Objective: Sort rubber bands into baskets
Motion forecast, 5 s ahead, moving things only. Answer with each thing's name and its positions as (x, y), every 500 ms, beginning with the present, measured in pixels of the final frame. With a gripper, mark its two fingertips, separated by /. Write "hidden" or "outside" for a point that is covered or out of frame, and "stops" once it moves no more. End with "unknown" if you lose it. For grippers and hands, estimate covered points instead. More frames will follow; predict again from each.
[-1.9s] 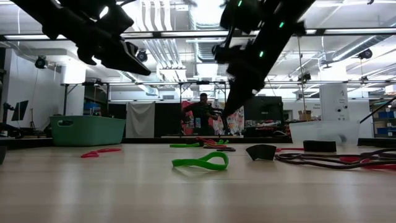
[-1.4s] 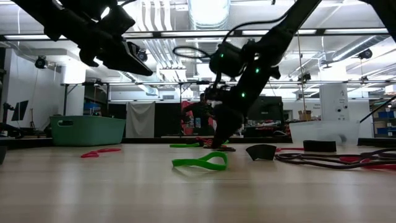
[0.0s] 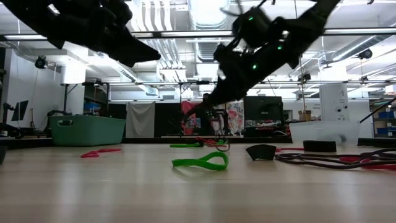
thin dark rubber band: (209, 126) (194, 84) (183, 57) (183, 65) (183, 71) (181, 69) (179, 58) (180, 49) (182, 48) (184, 51) (202, 56)
robot's left gripper: (158, 56)/(156, 54) (159, 67)/(156, 59) (185, 68)/(181, 59) (188, 66)/(187, 66) (187, 54)/(187, 54) (185, 44)/(185, 44) (183, 35)/(183, 35) (184, 22)/(184, 22) (193, 17)/(193, 17) (193, 25)/(192, 23) (187, 59)/(181, 46)
robot's right gripper: (202, 106)/(202, 106) (187, 53)/(187, 53) (179, 33)/(179, 33) (181, 43)/(181, 43) (188, 65)/(189, 66) (193, 71)/(198, 76) (185, 56)/(186, 69) (177, 42)/(175, 57) (169, 42)/(168, 55) (169, 53)/(169, 53) (179, 58)/(179, 58)

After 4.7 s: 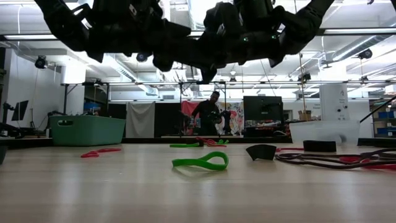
thin dark rubber band: (184, 53) (213, 58) (243, 64) (297, 41) hidden hidden hidden hidden hidden hidden hidden
robot's left gripper: (193, 40)/(188, 32) (183, 70)/(178, 58) (178, 77)/(178, 69) (181, 69)/(181, 62) (181, 69)/(181, 62) (181, 70)/(181, 62) (181, 70)/(181, 62) (182, 78)/(182, 71) (179, 72)/(178, 63) (151, 60)/(145, 46) (150, 58)/(144, 42)
robot's right gripper: (172, 56)/(172, 56) (183, 56)/(183, 56) (229, 58)/(229, 58) outside outside outside outside outside (309, 99)/(313, 101) (316, 131)/(319, 129) (324, 143)/(325, 139)

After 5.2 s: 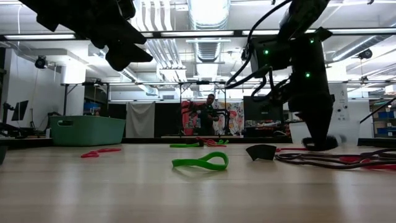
wide black rubber band: (320, 144) (308, 133) (297, 122) (290, 114) (287, 107) (306, 114) (309, 119) hidden hidden hidden hidden
robot's left gripper: (150, 58)/(144, 42) (150, 59)/(145, 44) (152, 71)/(148, 59) (158, 69)/(153, 58) (160, 67)/(156, 59) (160, 67)/(157, 60) (160, 68)/(157, 60) (160, 68)/(157, 60) (160, 68)/(158, 59) (170, 80)/(169, 72) (182, 87)/(182, 84)
robot's right gripper: (321, 148)/(322, 145) (327, 147)/(327, 147) (325, 129)/(325, 129) (252, 100)/(252, 100) (280, 101)/(280, 101) (314, 113)/(314, 113) (314, 119)/(314, 119) (310, 121)/(313, 118) (295, 114)/(301, 109) (253, 101)/(256, 99) (250, 75)/(250, 77)

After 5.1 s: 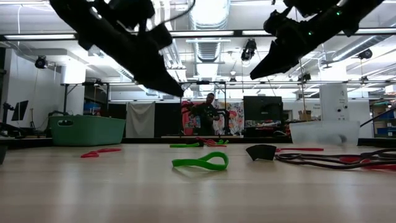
green rubber band: (185, 146) (185, 146) (185, 146) (183, 139) (162, 109) (85, 67) hidden hidden hidden hidden hidden
robot's left gripper: (182, 95)/(182, 93) (182, 131)/(183, 133) (183, 146)/(185, 148) (182, 145)/(182, 145) (178, 108)/(178, 108) (141, 66)/(141, 66) outside outside outside outside outside
robot's right gripper: (252, 74)/(252, 76) (251, 78)/(252, 80) (251, 77)/(252, 80) (251, 77)/(252, 81) (246, 71)/(248, 73) (235, 34)/(236, 35) (239, 46)/(239, 48) (235, 47)/(236, 48) (234, 52)/(234, 53) (236, 42)/(237, 44) (253, 52)/(253, 54)

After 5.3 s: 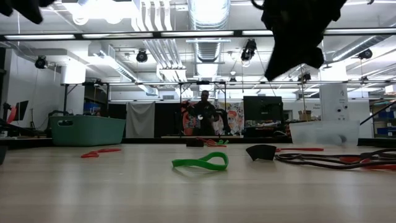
thin red rubber band: (296, 149) (296, 149) (296, 149) (296, 149) (273, 137) (250, 126) (221, 98) (188, 60) (149, 36) (140, 32) (136, 46)
robot's left gripper: (37, 21)/(12, 14) (102, 36)/(96, 35) (102, 33)/(94, 31) (118, 25)/(113, 22) (125, 33)/(122, 31) (128, 31)/(123, 27) (146, 28)/(145, 24) (153, 35)/(153, 24) (148, 44)/(148, 32) (148, 43)/(147, 38) (147, 40)/(147, 40)
robot's right gripper: (268, 77)/(269, 78) (274, 118)/(273, 118) (281, 136)/(281, 136) (286, 147)/(282, 144) (289, 163)/(286, 161) (256, 138)/(256, 138) (210, 58)/(210, 58) (188, 33)/(188, 33) (150, 33)/(150, 33) (143, 32)/(143, 32) (146, 40)/(146, 43)

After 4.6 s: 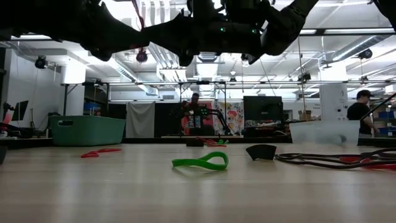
thin red rubber band: (140, 31) (136, 50) (136, 52) (116, 73) (95, 98) hidden hidden hidden hidden hidden hidden
robot's left gripper: (147, 41)/(147, 40) (148, 39)/(148, 39) (147, 39)/(147, 39) (116, 73)/(116, 73) (95, 96)/(95, 96) (91, 114)/(91, 115) (90, 110)/(95, 115) (101, 100)/(108, 104) (106, 99)/(112, 103) (108, 106)/(111, 108) (107, 109)/(112, 107)
robot's right gripper: (144, 33)/(144, 33) (147, 44)/(147, 50) (160, 64)/(163, 75) (185, 80)/(188, 86) (188, 84)/(192, 88) (192, 88)/(196, 92) (195, 93)/(199, 97) (197, 95)/(200, 99) (212, 104)/(214, 107) (238, 103)/(238, 106) (250, 101)/(249, 104)

